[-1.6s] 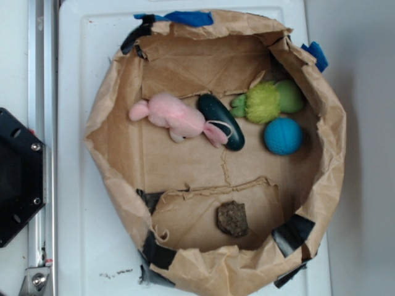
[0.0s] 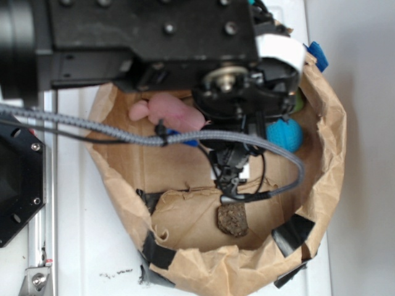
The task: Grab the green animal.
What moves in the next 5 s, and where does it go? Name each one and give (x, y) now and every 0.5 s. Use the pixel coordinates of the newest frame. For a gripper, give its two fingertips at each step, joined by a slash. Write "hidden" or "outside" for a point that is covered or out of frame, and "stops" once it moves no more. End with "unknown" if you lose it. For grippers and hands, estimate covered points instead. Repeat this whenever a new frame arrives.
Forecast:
green plush animal: (267, 101) (267, 101) (267, 101) (267, 101) (267, 101) (264, 101) (264, 104) (264, 106) (264, 106) hidden (258, 117)
blue rubber ball: (283, 136) (283, 136) (283, 136) (284, 136) (285, 136) (277, 135) (276, 135) (276, 134) (276, 136) (274, 143) (273, 157)
pink plush bunny: (177, 118) (177, 118) (177, 118) (177, 118) (177, 118) (177, 118) (176, 120) (176, 121) (175, 121) (171, 121) (168, 123)
dark green toy cucumber: (222, 121) (222, 121) (222, 121) (222, 121) (222, 121) (220, 122) (220, 124) (220, 126) (218, 127) (213, 129) (210, 132)
black robot gripper: (230, 154)/(237, 86) (241, 146)/(248, 83) (253, 139)/(260, 80) (262, 134)/(268, 78) (264, 132)/(270, 78) (253, 126)/(264, 78) (255, 125)/(264, 83) (257, 124)/(264, 90) (252, 122)/(259, 96) (241, 125)/(249, 101) (237, 131)/(245, 106)

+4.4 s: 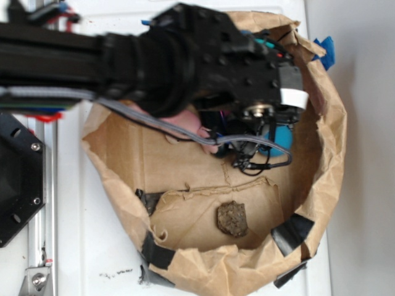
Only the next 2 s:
green plush animal: hidden (259, 117) (256, 118) hidden (209, 137)
blue rubber ball: (274, 139) (274, 157) (272, 158) (275, 140) (283, 123)
pink plush bunny: (172, 120) (169, 123) (167, 124) (163, 124) (159, 118)
dark green toy cucumber: (214, 128) (210, 132) (208, 133) hidden hidden
black robot gripper: (243, 123)/(250, 99) (238, 131)/(245, 106) (235, 131)/(243, 107) (210, 151)/(217, 125) (200, 150)/(207, 122)

